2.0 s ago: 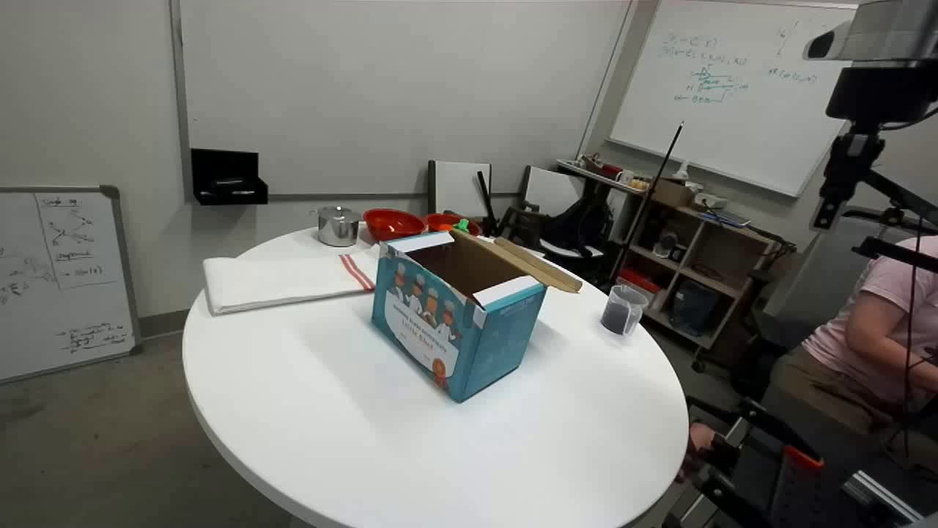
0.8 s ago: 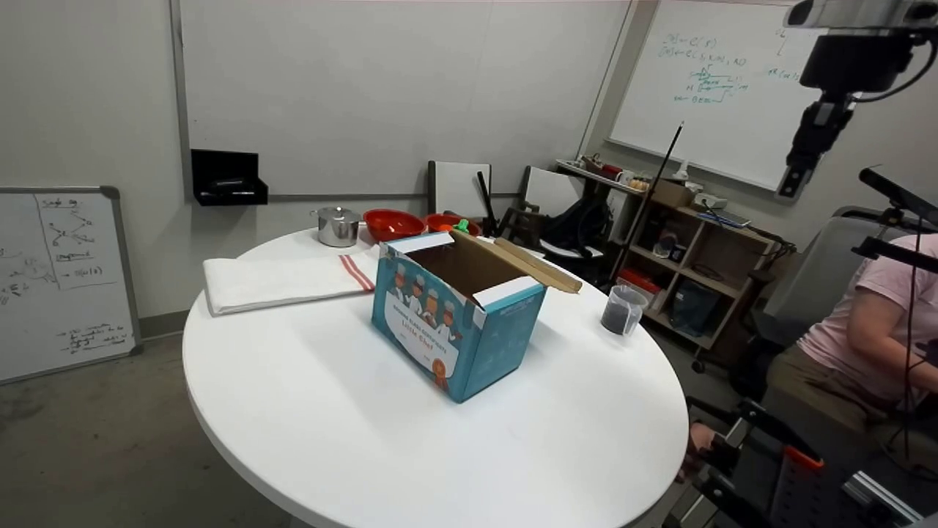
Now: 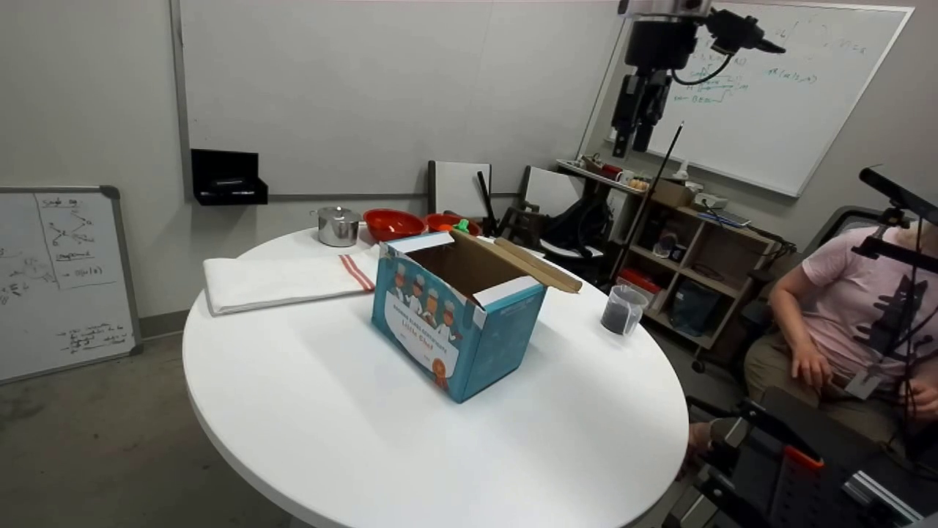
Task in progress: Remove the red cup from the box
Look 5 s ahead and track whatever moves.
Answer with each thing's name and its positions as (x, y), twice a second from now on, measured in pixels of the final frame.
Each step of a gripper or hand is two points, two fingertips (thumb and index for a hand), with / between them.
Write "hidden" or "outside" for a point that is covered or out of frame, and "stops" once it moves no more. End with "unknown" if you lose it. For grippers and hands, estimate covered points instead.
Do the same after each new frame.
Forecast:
human hand on the left: (830, 380)/(819, 393) (794, 387)/(766, 386) (779, 323)/(752, 328) (757, 296)/(736, 303) (735, 276)/(720, 284) (710, 261)/(699, 270) (682, 253)/(673, 262) (658, 245)/(651, 254) (678, 253)/(669, 262) (693, 260)/(684, 268) (694, 260)/(684, 268)
human hand on the right: (900, 390)/(898, 403) (833, 409)/(845, 427) (872, 384)/(885, 408) (837, 351)/(845, 375) (790, 317)/(792, 340) (768, 299)/(766, 319) (773, 298)/(771, 314) (779, 299)/(776, 310) (784, 314)/(785, 325) (790, 326)/(795, 338) (799, 328)/(803, 341)
gripper: (639, 150)/(619, 160) (587, 160)/(561, 161) (589, 165)/(564, 167) (567, 180)/(541, 183) (539, 198)/(511, 203) (525, 208)/(496, 215) (524, 210)/(496, 217) (512, 227)/(483, 235) (499, 246)/(470, 256) (482, 255)/(451, 263) (484, 261)/(452, 267)

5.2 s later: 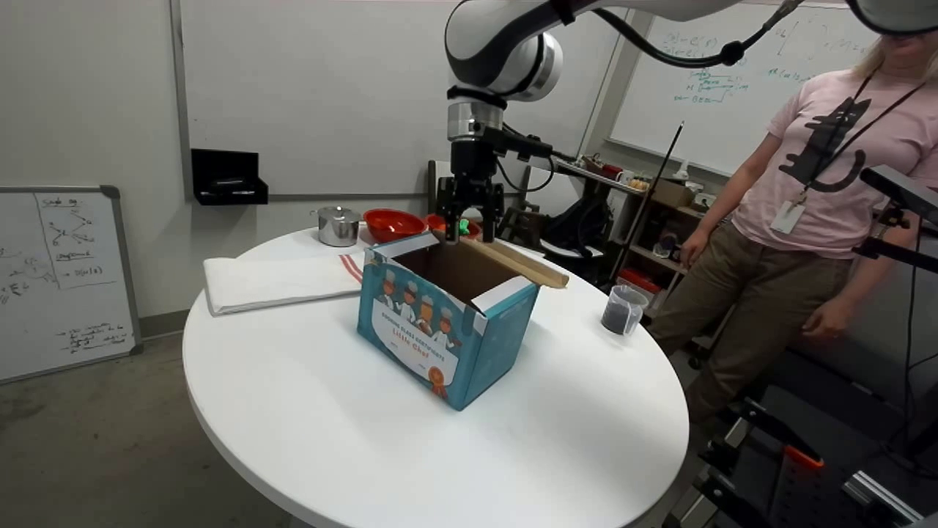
human hand on the right: (803, 329)/(806, 342) (803, 329)/(807, 342) (803, 330)/(809, 343) (803, 330)/(809, 343) (803, 330)/(809, 343) (803, 330)/(809, 343) (803, 330)/(808, 343) (803, 330)/(808, 343) (792, 324)/(797, 336) (786, 314)/(787, 325) (795, 314)/(797, 324)
gripper: (488, 243)/(455, 247) (508, 205)/(474, 203) (496, 220)/(462, 221) (481, 252)/(446, 257) (464, 269)/(427, 276) (464, 272)/(428, 279) (457, 277)/(420, 284) (459, 289)/(420, 295) (459, 302)/(419, 309) (450, 312)/(427, 316) (442, 312)/(439, 313)

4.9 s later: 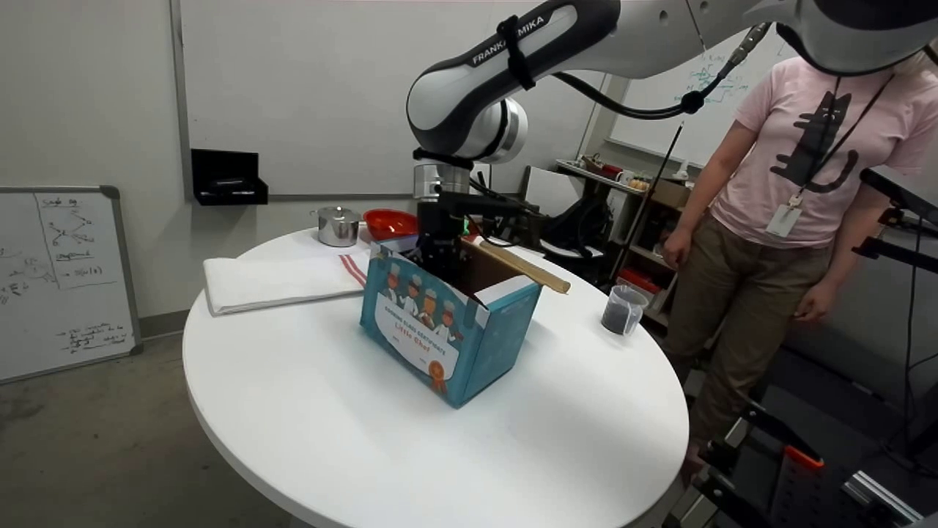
red cup: hidden hidden hidden (471, 301) (479, 259) (487, 219) (550, 174) (632, 169) (645, 220) (620, 268) (594, 312)
gripper: (441, 313)/(437, 313) (448, 309)/(445, 309) (462, 292)/(459, 293) (470, 280)/(467, 281) (476, 230)/(473, 230) (479, 195)/(475, 195) (529, 131)/(524, 132) (629, 130)/(624, 131) (648, 188)/(644, 189) (596, 255)/(593, 255) (578, 291)/(575, 292)

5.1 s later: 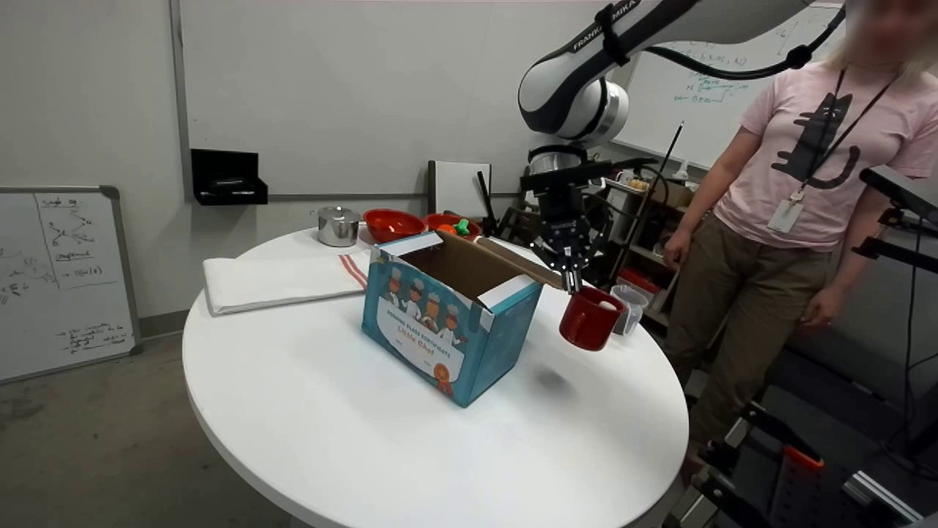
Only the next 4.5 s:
red cup: (591, 318) (585, 350) (589, 362) (599, 365) (611, 366) (622, 367) stops
human hand on the left: (682, 261)/(673, 270) (680, 260)/(671, 268) (680, 260)/(671, 268) (685, 262)/(676, 271) (690, 264)/(681, 273) (696, 267)/(686, 276) (733, 281)/(722, 290) (773, 296)/(760, 306) (782, 298)/(769, 308) (784, 296)/(771, 307)
human hand on the right: (802, 317)/(803, 327) (799, 317)/(800, 326) (799, 316)/(800, 324) (813, 317)/(813, 328) (830, 320)/(827, 333) (846, 322)/(842, 337) (879, 350)/(875, 366) (912, 380)/(909, 396) outside outside
gripper: (577, 295)/(574, 295) (572, 326)/(568, 326) (574, 339)/(571, 340) (584, 336)/(580, 336) (597, 338)/(593, 338) (613, 339)/(609, 339) (626, 337)/(612, 335) (643, 329)/(601, 323) (643, 308)/(591, 298) (646, 270)/(587, 265)

